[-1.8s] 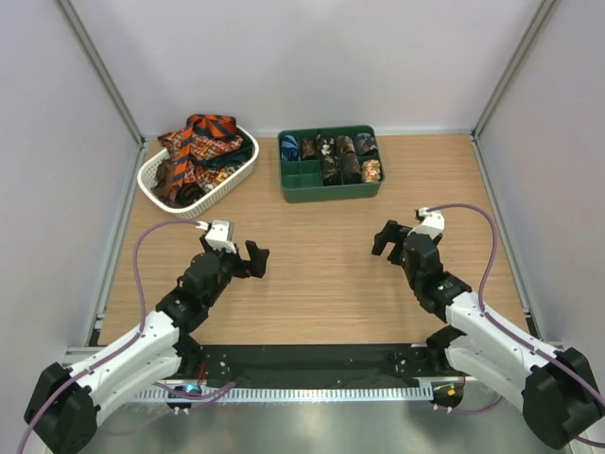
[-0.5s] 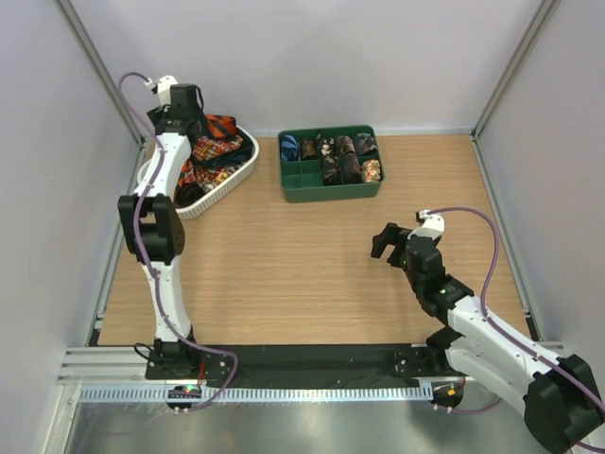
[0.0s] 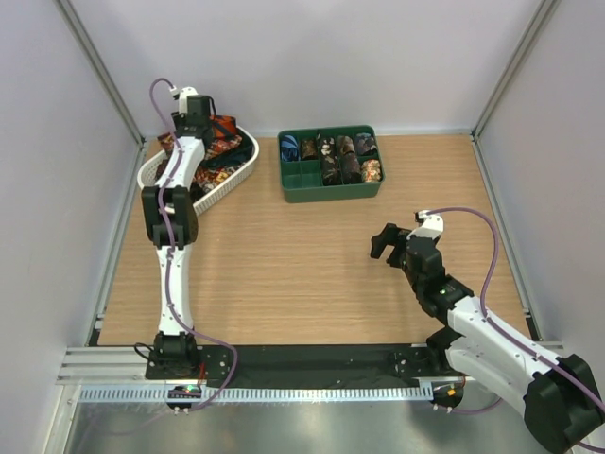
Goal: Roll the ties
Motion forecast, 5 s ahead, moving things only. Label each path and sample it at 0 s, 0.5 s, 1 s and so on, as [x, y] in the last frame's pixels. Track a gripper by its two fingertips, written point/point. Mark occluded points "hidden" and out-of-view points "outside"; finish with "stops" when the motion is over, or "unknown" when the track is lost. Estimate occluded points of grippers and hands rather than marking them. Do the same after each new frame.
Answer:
orange and navy striped tie: [197, 142] [197, 140] [199, 147] [201, 155] [200, 158] [199, 158] [199, 152] [291, 167] [311, 233] [305, 230] [298, 220]
robot's left gripper: [183, 138]/[193, 135] [179, 123]/[180, 123] [157, 90]/[165, 86] [172, 131]/[195, 121] [199, 134]/[224, 125] [218, 146]/[221, 145] [205, 92]/[206, 92] [312, 89]/[313, 89] [300, 93]/[300, 93] [297, 133]/[298, 133] [293, 108]/[294, 109]
robot's right gripper: [373, 238]/[403, 244] [371, 240]/[401, 245] [370, 241]/[400, 246] [369, 243]/[398, 247] [368, 244]/[397, 248] [368, 244]/[397, 248] [367, 245]/[397, 248] [366, 241]/[396, 244] [368, 239]/[396, 238] [336, 257]/[358, 248] [297, 269]/[310, 245]

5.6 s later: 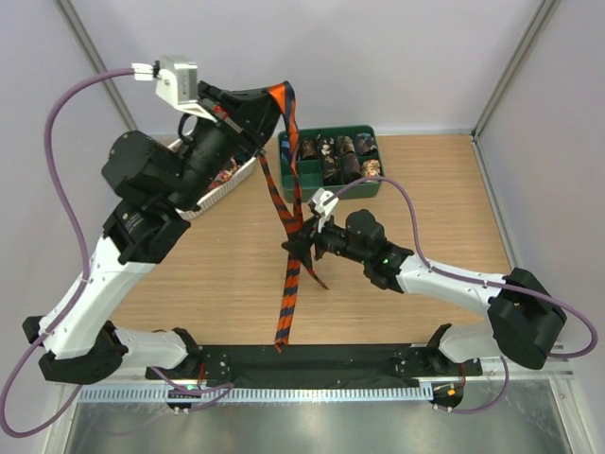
orange and navy striped tie: [290, 210] [325, 173] [350, 193] [364, 227] [364, 227] [364, 227] [364, 227] [364, 227] [364, 227] [359, 228] [348, 236]
robot's left gripper: [287, 85]/[288, 86] [287, 52]/[288, 52] [320, 150]/[324, 150] [296, 253]/[316, 263] [275, 211]/[309, 210] [285, 226]/[314, 228] [300, 230]/[326, 234] [305, 233]/[325, 237] [311, 234]/[321, 235] [300, 234]/[301, 234] [278, 220]/[278, 221]
robot's right gripper: [282, 244]/[294, 227] [324, 197]/[324, 197] [402, 145]/[420, 146] [395, 216]/[422, 224] [392, 220]/[415, 232] [387, 222]/[408, 238] [396, 224]/[418, 240] stops

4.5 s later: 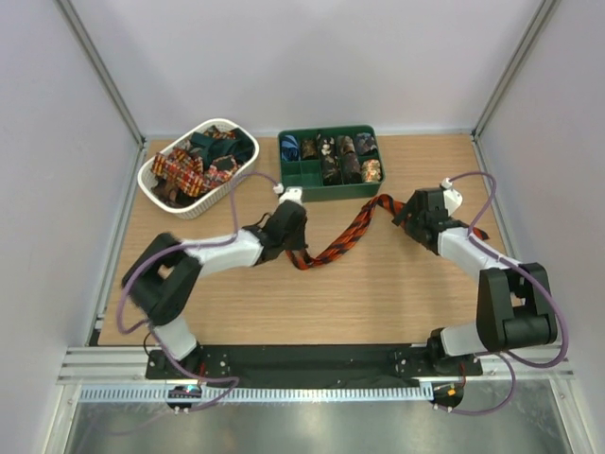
orange and navy striped tie: [359, 228] [348, 236] [337, 243] [329, 248] [325, 246] [323, 243] [323, 237] [333, 228] [342, 223] stops
robot's left gripper: [302, 236]/[303, 236] [281, 219]/[281, 219] [256, 230]/[256, 230] [246, 234]/[247, 234] [239, 236]/[239, 236] [226, 241]/[227, 241] [210, 248]/[211, 247] [206, 259]/[227, 247] [211, 248]/[241, 238] [234, 240]/[254, 235] [237, 252]/[255, 249]
robot's right gripper: [399, 221]/[420, 236] [401, 224]/[420, 240] [408, 225]/[429, 245] [396, 230]/[411, 246] [392, 221]/[396, 226] [397, 215]/[397, 215] [420, 202]/[420, 202] [426, 193]/[426, 193] [442, 187]/[442, 187] stops

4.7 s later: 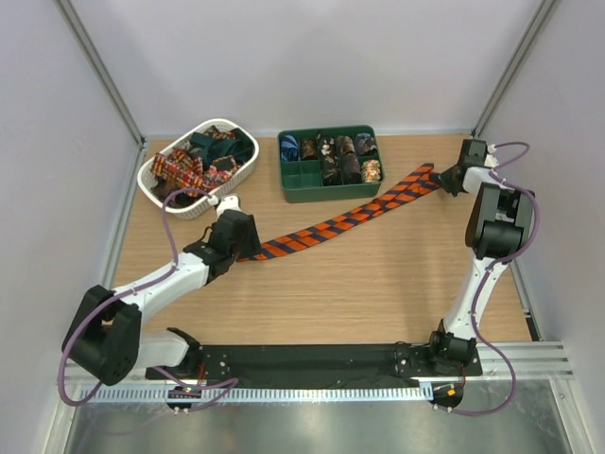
robot's left gripper: [239, 246]/[258, 242] [232, 255]/[251, 252] [230, 259]/[245, 256] [238, 265]/[238, 265] [243, 275]/[244, 275] [244, 282]/[252, 279] stops
robot's right gripper: [441, 185]/[441, 185] [441, 185]/[441, 185] [441, 185]/[441, 185] [444, 183]/[444, 183] [447, 176]/[448, 178] [447, 171]/[456, 183] [421, 166]/[429, 175] [415, 168]/[421, 175] [414, 171]/[414, 171] [421, 164]/[421, 164] [428, 181]/[428, 181]

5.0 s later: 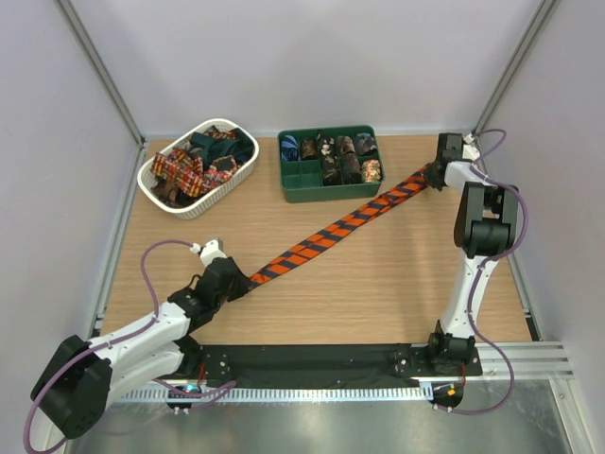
orange and navy striped tie: [348, 224] [356, 227] [361, 228] [361, 228] [361, 228] [361, 228] [361, 228] [361, 228] [364, 226] [370, 221] [371, 221]
robot's left gripper: [244, 281]/[248, 279] [254, 282]/[255, 282] [253, 290]/[267, 284] [237, 290]/[257, 282] [231, 273]/[250, 264] [224, 264]/[244, 252] [213, 264]/[229, 247] [214, 265]/[230, 248] [217, 266]/[232, 250] [235, 264]/[254, 255] [263, 270]/[283, 277]
robot's right gripper: [428, 181]/[428, 181] [434, 177]/[434, 177] [434, 165]/[443, 176] [423, 171]/[433, 178] [341, 248]/[354, 246] [286, 300]/[303, 286] [260, 303]/[276, 288] [268, 297]/[277, 287] [275, 293]/[275, 293] [283, 288]/[284, 288] [287, 282]/[287, 282]

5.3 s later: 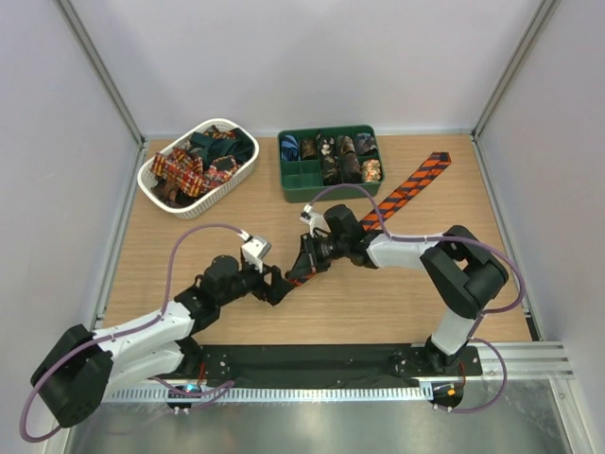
robot's left gripper: [273, 269]/[293, 284] [284, 261]/[300, 277] [290, 267]/[303, 280] [295, 272]/[306, 285] [297, 270]/[308, 282] [300, 272]/[307, 281] [301, 274]/[306, 280] [302, 275]/[307, 281] [302, 271]/[311, 283] [308, 270]/[313, 277] [309, 270]/[313, 276]
robot's right gripper: [290, 276]/[291, 276] [296, 275]/[296, 275] [300, 274]/[300, 274] [304, 275]/[305, 275] [305, 275]/[305, 275] [306, 273]/[306, 273] [309, 264]/[311, 264] [308, 272]/[308, 272] [307, 272]/[308, 272] [308, 271]/[308, 271] [327, 256]/[330, 256]

